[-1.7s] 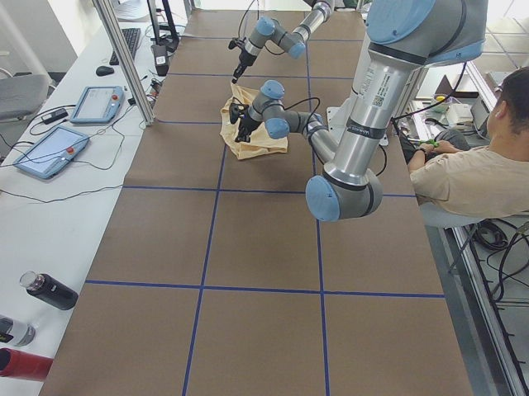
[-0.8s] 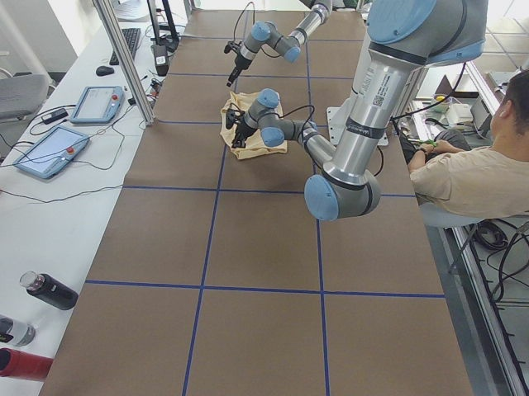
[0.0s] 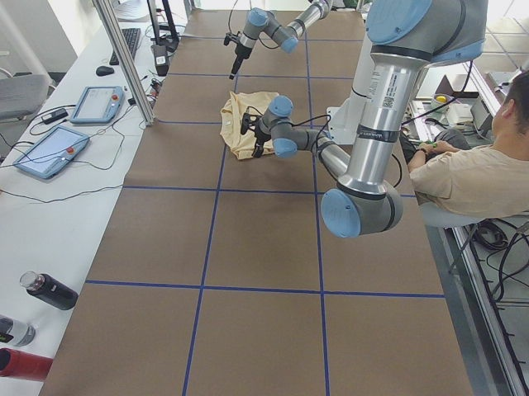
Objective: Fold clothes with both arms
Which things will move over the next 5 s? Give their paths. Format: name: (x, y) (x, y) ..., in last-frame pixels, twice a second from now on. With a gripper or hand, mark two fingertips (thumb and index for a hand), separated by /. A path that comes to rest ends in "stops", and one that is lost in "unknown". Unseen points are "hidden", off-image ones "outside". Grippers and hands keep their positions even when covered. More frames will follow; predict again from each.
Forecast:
pale yellow shirt: (252, 125) (252, 125) (252, 125) (252, 125) (252, 125) (252, 127) (250, 132) (239, 139) (227, 143) (215, 147) (210, 149)
robot's left gripper: (253, 155)/(255, 138) (272, 155)/(273, 140) (280, 153)/(281, 143) (283, 151)/(283, 144) (283, 149)/(283, 146) (283, 152)/(283, 151) (251, 163)/(251, 163) (208, 159)/(208, 159) (187, 146)/(187, 146) (166, 161)/(166, 161) (158, 167)/(165, 159)

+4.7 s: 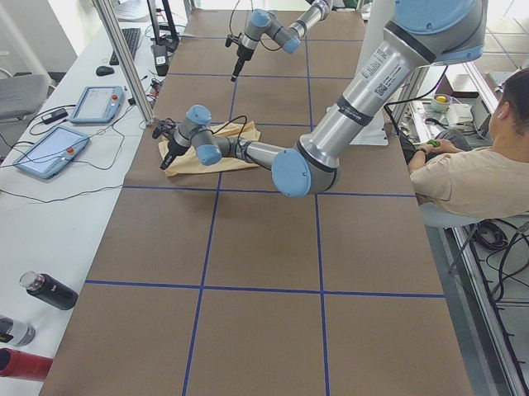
pale yellow shirt: (210, 149) (210, 149) (210, 149) (210, 149) (210, 149) (211, 149) (211, 148) (226, 139) (241, 130) (246, 127) (246, 127)
robot's left gripper: (163, 168)/(165, 165) (159, 167)/(170, 155) (162, 168)/(174, 154) (163, 168)/(175, 154) (163, 168)/(175, 154) (162, 167)/(174, 153) (163, 167)/(175, 153) (163, 166)/(175, 152) (166, 166)/(178, 151) stops
robot's right gripper: (233, 82)/(235, 74) (224, 92)/(229, 85) (218, 115)/(226, 107) (224, 124)/(230, 117) (225, 125)/(229, 120) (227, 123)/(227, 123) (231, 118)/(231, 118) (248, 109)/(248, 109) (267, 101)/(267, 101) (269, 103)/(270, 101) (264, 113)/(266, 103)

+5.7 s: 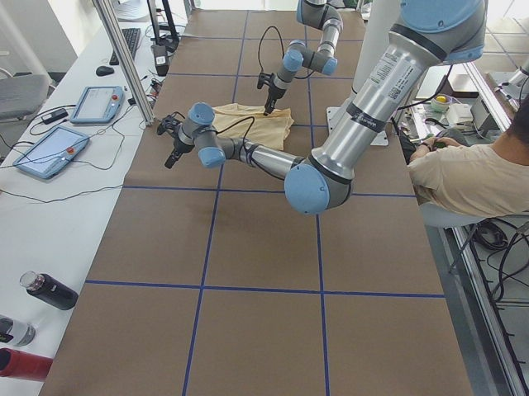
hand on the right: (437, 144)/(439, 139) outside outside outside outside (488, 126)/(491, 120) (487, 127)/(490, 121) (485, 127)/(488, 121) (481, 129)/(484, 121) (473, 130)/(476, 121) (476, 132)/(479, 122)
robot's left gripper: (168, 167)/(180, 152) (168, 167)/(180, 152) (169, 166)/(180, 152) (169, 166)/(180, 151) (189, 154)/(197, 137) (237, 144)/(241, 126) (274, 146)/(276, 128) (286, 147)/(286, 131) (286, 145)/(287, 134) (287, 144)/(287, 136) (286, 139)/(286, 139)
robot's right gripper: (265, 116)/(266, 107) (266, 113)/(266, 111) (268, 106)/(268, 106) (270, 101)/(270, 101) (264, 97)/(265, 89) (269, 81)/(269, 72) (272, 75)/(272, 68) (272, 74)/(271, 68) (272, 74)/(271, 68) (272, 75)/(271, 68) (268, 82)/(269, 75)

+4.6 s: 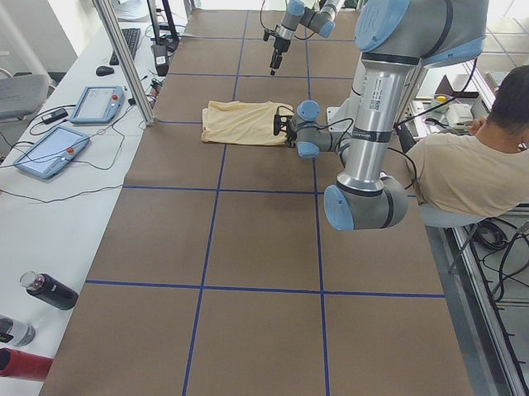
pale yellow shirt: (248, 123) (248, 123) (248, 123) (248, 123) (248, 123) (248, 123) (248, 123) (247, 122) (257, 119) (263, 118) (257, 120)
hand on the right: (472, 130)/(474, 121) (476, 132)/(480, 122) (481, 134)/(485, 123) (487, 134)/(493, 124) (495, 135)/(502, 124) (488, 137)/(494, 126) (471, 140)/(476, 130) (444, 144)/(444, 136) (438, 147)/(436, 140) stops
robot's left gripper: (287, 143)/(287, 137) (286, 139)/(286, 139) (286, 138)/(286, 138) (286, 138)/(286, 138) (286, 138)/(286, 138) (286, 138)/(286, 138) (286, 138)/(286, 138) (287, 136)/(287, 136) (295, 124)/(295, 124) (306, 111)/(306, 110) (283, 120)/(283, 120)
robot's right gripper: (272, 75)/(271, 69) (268, 84)/(270, 77) (270, 99)/(274, 92) (270, 105)/(275, 98) (271, 109)/(275, 102) (272, 110)/(275, 103) (272, 107)/(273, 107) (273, 106)/(273, 105) (285, 97)/(285, 97) (290, 91)/(290, 91) (270, 96)/(270, 95)

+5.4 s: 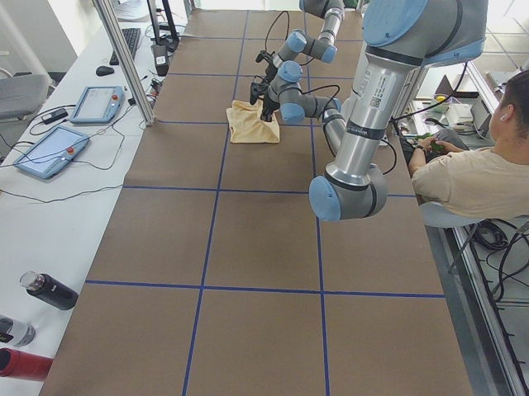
robot's left gripper: (262, 119)/(262, 118) (243, 124)/(243, 124) (232, 131)/(232, 130) (220, 136)/(224, 124) (215, 143)/(222, 128) (215, 144)/(222, 128) (215, 144)/(222, 128) (215, 143)/(222, 128) (216, 142)/(223, 126) (218, 140)/(225, 124) (221, 141)/(231, 126)
robot's right gripper: (256, 95)/(256, 95) (244, 98)/(244, 97) (232, 101)/(233, 99) (228, 100)/(234, 93) (242, 110)/(247, 101) (251, 116)/(253, 110) (246, 109)/(246, 109) (229, 98)/(229, 98) (217, 105)/(217, 104) (212, 101)/(216, 93) (228, 65)/(229, 55)

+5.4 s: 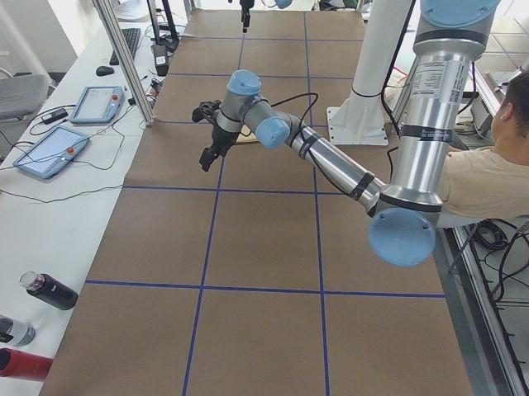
robot's left gripper: (207, 166)/(222, 153) (197, 223)/(218, 207) (217, 279)/(233, 255) (243, 293)/(255, 264) (253, 301)/(262, 272) (247, 292)/(254, 262) (238, 280)/(247, 252) stops
robot's right gripper: (243, 35)/(242, 25) (266, 9)/(263, 1) (284, 5)/outside (278, 9)/(277, 3) stops

